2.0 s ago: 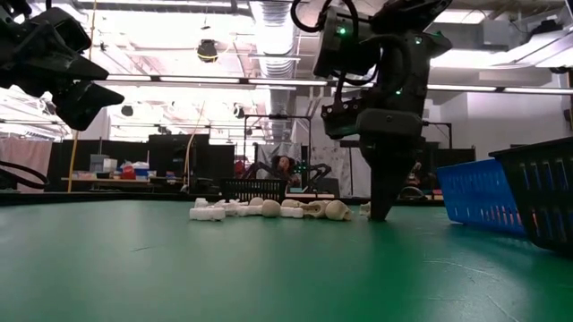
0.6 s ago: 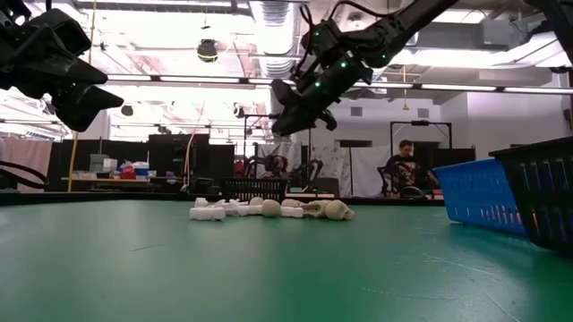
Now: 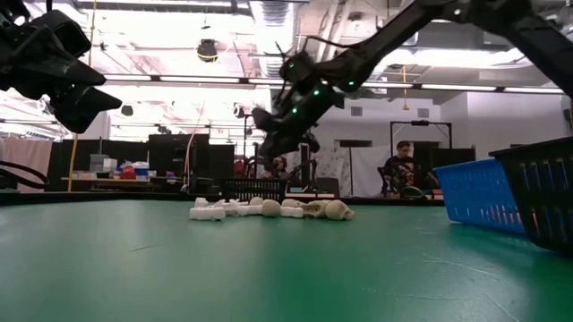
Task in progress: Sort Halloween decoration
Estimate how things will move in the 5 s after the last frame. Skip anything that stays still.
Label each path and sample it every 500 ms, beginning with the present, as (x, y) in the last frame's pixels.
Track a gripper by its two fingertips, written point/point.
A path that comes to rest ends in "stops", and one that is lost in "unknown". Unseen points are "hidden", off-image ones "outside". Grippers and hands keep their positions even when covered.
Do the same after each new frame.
robot's right gripper: (262, 153)/(268, 155) (263, 160)/(276, 163) (308, 109)/(316, 115) (321, 185)/(329, 184) (319, 218)/(328, 215) (320, 215)/(324, 214) (313, 192)/(316, 192) (268, 136)/(272, 136) (272, 134)/(275, 135) (262, 159)/(269, 159) (260, 143)/(272, 145)

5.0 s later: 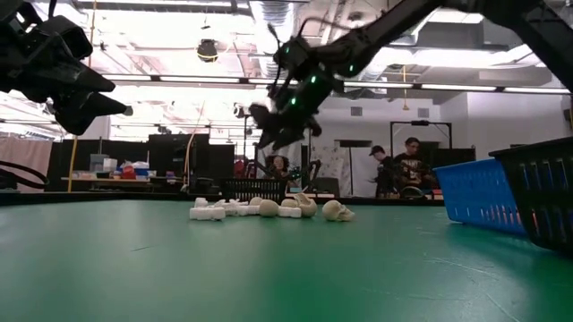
beige miniature skull: (337, 211) (337, 211) (337, 211) (337, 211) (337, 211) (337, 211) (335, 211) (334, 195) (316, 171) hidden hidden
robot's right gripper: (260, 143)/(272, 145) (301, 46)/(308, 53) (348, 84)/(355, 93) (326, 185)/(330, 179) (330, 206)/(331, 200) (339, 220)/(340, 215) (340, 220)/(341, 219) (339, 203)/(339, 202) (317, 173)/(318, 173) (288, 134)/(290, 134) (274, 125)/(276, 125)

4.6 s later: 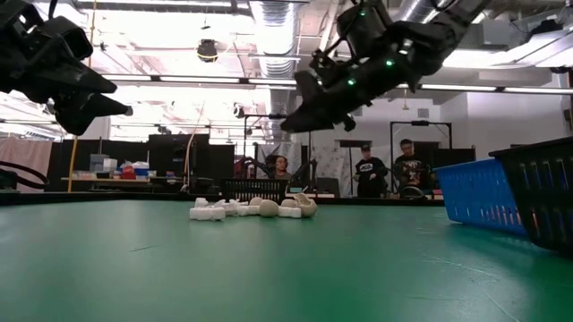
beige miniature skull: (305, 206) (305, 206) (305, 206) (305, 206) (305, 206) (305, 206) (305, 206) (305, 206) (304, 201) (304, 177) (275, 155)
robot's right gripper: (285, 126)/(287, 127) (269, 129)/(271, 129) (260, 158)/(265, 159) (255, 150)/(264, 152) (316, 85)/(322, 92) (297, 134)/(308, 138) (294, 194)/(306, 193) (301, 203)/(306, 201) (303, 198)/(303, 198) (304, 167)/(304, 167) (276, 145)/(276, 145)

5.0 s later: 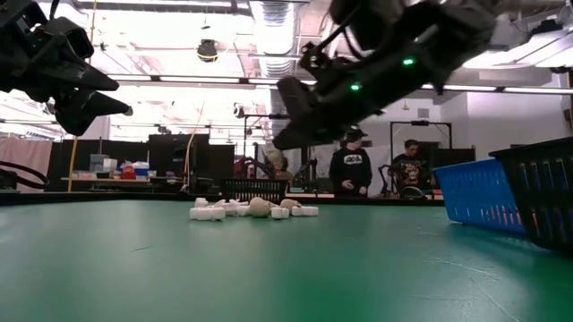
beige miniature skull: (275, 155) (275, 141) (273, 147) (269, 166) hidden hidden hidden hidden hidden hidden hidden
robot's right gripper: (276, 145)/(276, 145) (269, 123)/(269, 123) (271, 142)/(271, 142) (269, 153)/(276, 154) (254, 135)/(261, 139) (270, 150)/(274, 154) (278, 184)/(279, 185) (285, 194)/(285, 194) (293, 203)/(293, 202) (292, 203)/(293, 202) (290, 207)/(291, 205)

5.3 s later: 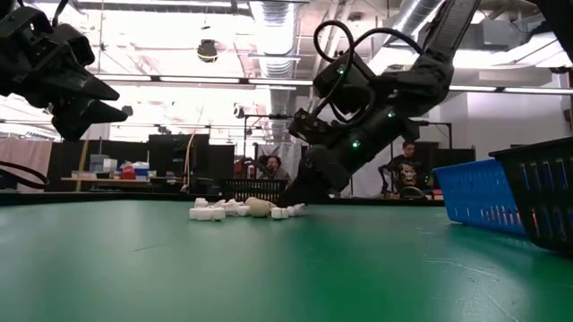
flat white decoration: (295, 210) (298, 211) (300, 211) (303, 211) (303, 211) (303, 211) (303, 211) (303, 211) (303, 211) (298, 211) (309, 211)
robot's right gripper: (279, 223)/(282, 220) (283, 220)/(285, 219) (279, 185)/(281, 186) (264, 134)/(269, 135) (282, 125)/(287, 127) (269, 138)/(274, 140) (266, 139)/(273, 141) (255, 137)/(263, 143) (277, 177)/(275, 183) (289, 219)/(284, 217) (299, 226)/(295, 224)

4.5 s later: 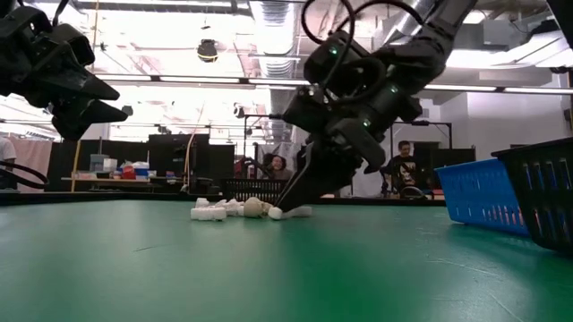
flat white decoration: (298, 211) (309, 211) (319, 211) (327, 211) (331, 211) (340, 170) (353, 109) hidden hidden hidden hidden
robot's right gripper: (289, 219)/(284, 217) (299, 226)/(295, 224) (312, 201)/(308, 200) (322, 212)/(316, 209) (334, 225)/(331, 222) (327, 185)/(327, 184) (404, 46)/(403, 48) outside outside outside (318, 65)/(314, 76)

